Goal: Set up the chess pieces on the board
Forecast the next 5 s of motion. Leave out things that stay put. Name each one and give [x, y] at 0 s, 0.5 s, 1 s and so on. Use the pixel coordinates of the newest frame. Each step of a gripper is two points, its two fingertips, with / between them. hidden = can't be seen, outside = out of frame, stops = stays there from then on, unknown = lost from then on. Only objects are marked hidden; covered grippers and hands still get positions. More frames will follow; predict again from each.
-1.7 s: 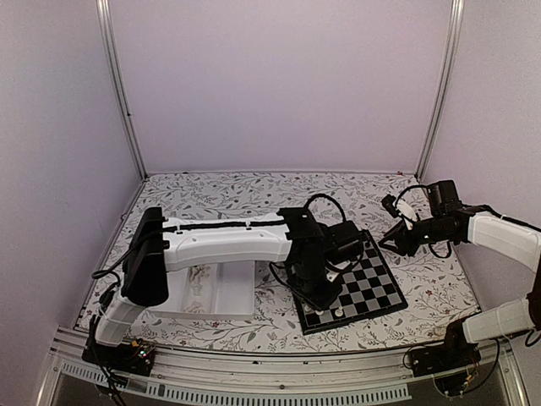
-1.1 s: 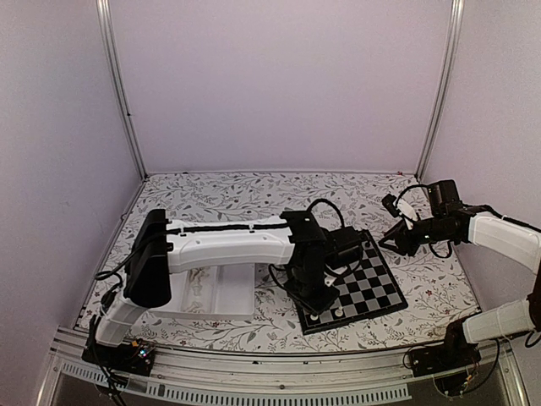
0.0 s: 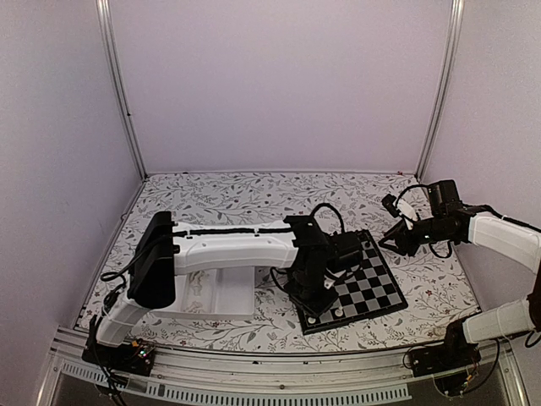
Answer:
white chess queen: [197, 288] [197, 288] hidden hidden hidden [253, 250] [282, 250] [294, 250] [305, 255] [346, 273] [368, 291]
robot's left gripper: [309, 312]/[316, 317] [222, 271]/[231, 276] [197, 282]/[209, 285] [194, 291]/[203, 293] [196, 291]/[197, 291] [227, 271]/[228, 271] [286, 264]/[287, 265] [293, 260]/[294, 261] [288, 258]/[289, 259] [270, 253]/[271, 254] [267, 252]/[268, 253]
robot's right gripper: [380, 243]/[385, 236] [380, 242]/[385, 234] [377, 246]/[381, 238] [376, 248]/[380, 240] [376, 249]/[380, 242] [353, 217]/[355, 208] [301, 228]/[299, 221] [298, 242]/[297, 237] [304, 238]/[304, 237] [355, 260]/[356, 258] [369, 291]/[369, 289]

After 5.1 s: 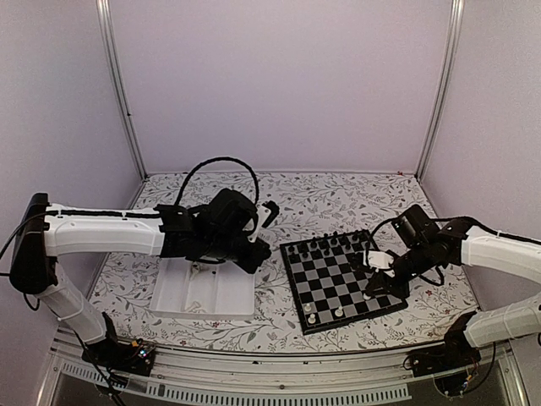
white chess queen: [369, 293] [358, 304] [352, 310] stops
white chess pawn: [196, 271] [196, 271] [196, 271] [196, 271] [196, 271] hidden hidden hidden [316, 278] [329, 250] [335, 240]
robot's left gripper: [267, 253]/[268, 254] [265, 255]/[266, 256] [265, 255]/[266, 256] [265, 256]/[266, 257] [267, 258]/[268, 258] [290, 281]/[291, 282] [304, 290]/[305, 291] [309, 291]/[309, 291] [291, 277]/[296, 282] [311, 234]/[319, 248] [321, 232]/[328, 245]
robot's right gripper: [368, 292]/[368, 290] [357, 304]/[356, 301] [350, 310]/[350, 308] [348, 308]/[348, 305] [349, 311]/[349, 300] [329, 255]/[326, 239] [317, 288]/[309, 266] [311, 292]/[307, 282] [319, 277]/[317, 272] [332, 249]/[331, 245] [333, 250]/[331, 246]

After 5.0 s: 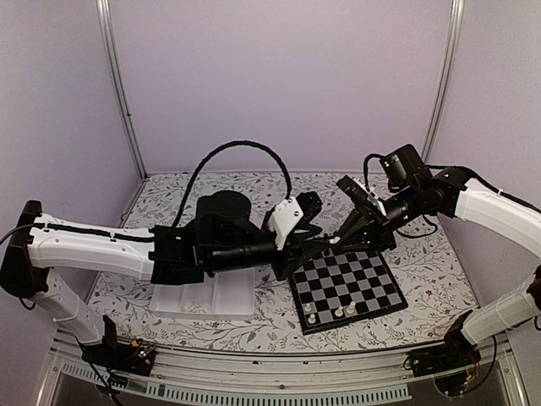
white chess pawn: [335, 240] [334, 242] [336, 241] [339, 246] hidden hidden hidden hidden hidden hidden [320, 305]
robot's left gripper: [321, 232]/[328, 245] [331, 238]/[337, 250] [334, 239]/[335, 242] [336, 259]/[337, 261] [336, 295]/[336, 297] [326, 300]/[326, 302] [324, 305]/[325, 307] [325, 302]/[325, 303] [320, 302]/[323, 307] [319, 281]/[325, 291] [218, 266]/[225, 270]
robot's right gripper: [333, 250]/[331, 246] [333, 250]/[331, 247] [336, 254]/[331, 244] [377, 249]/[378, 236] stops

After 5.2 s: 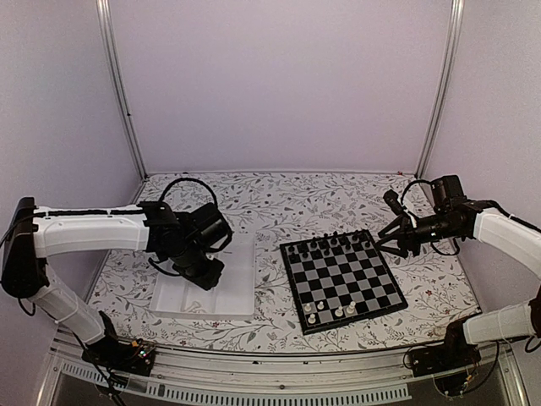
white chess king: [194, 306] [194, 306] [194, 306] [208, 283] [234, 242] [257, 211] [271, 203] [283, 215] [295, 243] [302, 258] hidden
robot's left gripper: [208, 279]/[216, 284] [196, 298]/[207, 304] [193, 302]/[203, 308] [195, 301]/[201, 304] [222, 242]/[228, 242] [260, 205]/[265, 203] [281, 193]/[285, 191] [277, 202]/[287, 201] [284, 249]/[288, 269] [296, 242]/[295, 261] [303, 252]/[298, 266]
robot's right gripper: [376, 246]/[380, 235] [376, 246]/[380, 236] [376, 248]/[380, 238] [376, 248]/[379, 238] [366, 231]/[368, 220] [302, 219]/[303, 206] [277, 215]/[279, 207] [284, 226]/[284, 224] [303, 266]/[301, 265] [302, 276]/[300, 275] [303, 282]/[301, 281]

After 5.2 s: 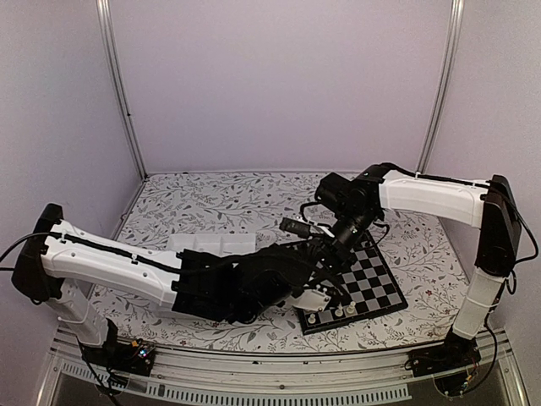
white chess king: hidden [279, 232] [281, 218] [301, 242] [311, 259] [311, 259] [311, 259] [311, 259] [311, 259] [311, 259] [307, 249]
robot's left gripper: [302, 255]/[299, 262] [279, 234]/[280, 239] [279, 216]/[282, 219] [281, 210]/[287, 213] [270, 225]/[277, 229] [265, 232]/[275, 236] [266, 234]/[276, 238] [267, 237]/[277, 241] [268, 239]/[277, 243] [268, 241]/[278, 245] [261, 247]/[272, 249]
robot's right gripper: [303, 286]/[302, 285] [335, 230]/[328, 222] [337, 215]/[333, 199] [304, 225]/[300, 203] [327, 244]/[328, 233] [323, 266]/[323, 256] [323, 267]/[324, 257] [318, 266]/[319, 255] [316, 267]/[318, 257] [314, 264]/[315, 260] [313, 258]/[314, 254]

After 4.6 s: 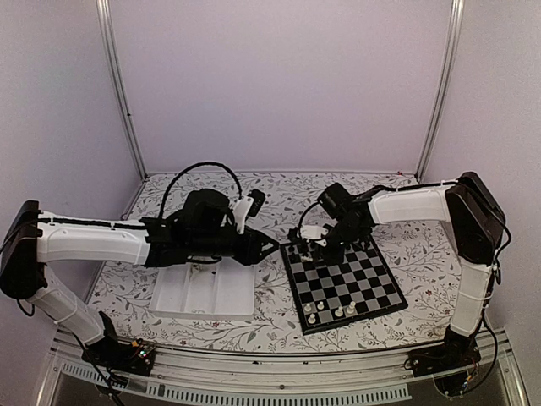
white chess king: [311, 259] [306, 247] [304, 246] [305, 246] [338, 257] [373, 275] hidden hidden hidden hidden [362, 304]
robot's left gripper: [268, 241]/[278, 245] [263, 245]/[274, 247] [288, 239]/[297, 238] [305, 242]/[308, 241] [330, 230]/[332, 231] [380, 271]/[382, 274] [373, 294]/[374, 297] [370, 298]/[371, 301] [368, 301]/[369, 304] [367, 299]/[370, 305] [358, 274]/[365, 286]
robot's right gripper: [314, 264]/[315, 260] [312, 254]/[312, 250] [309, 253]/[309, 249] [310, 253]/[310, 249] [353, 237]/[355, 226] [388, 231]/[396, 226] [391, 228]/[399, 222] [390, 229]/[398, 223] [389, 229]/[397, 224] [389, 231]/[397, 226] [391, 222]/[398, 216]

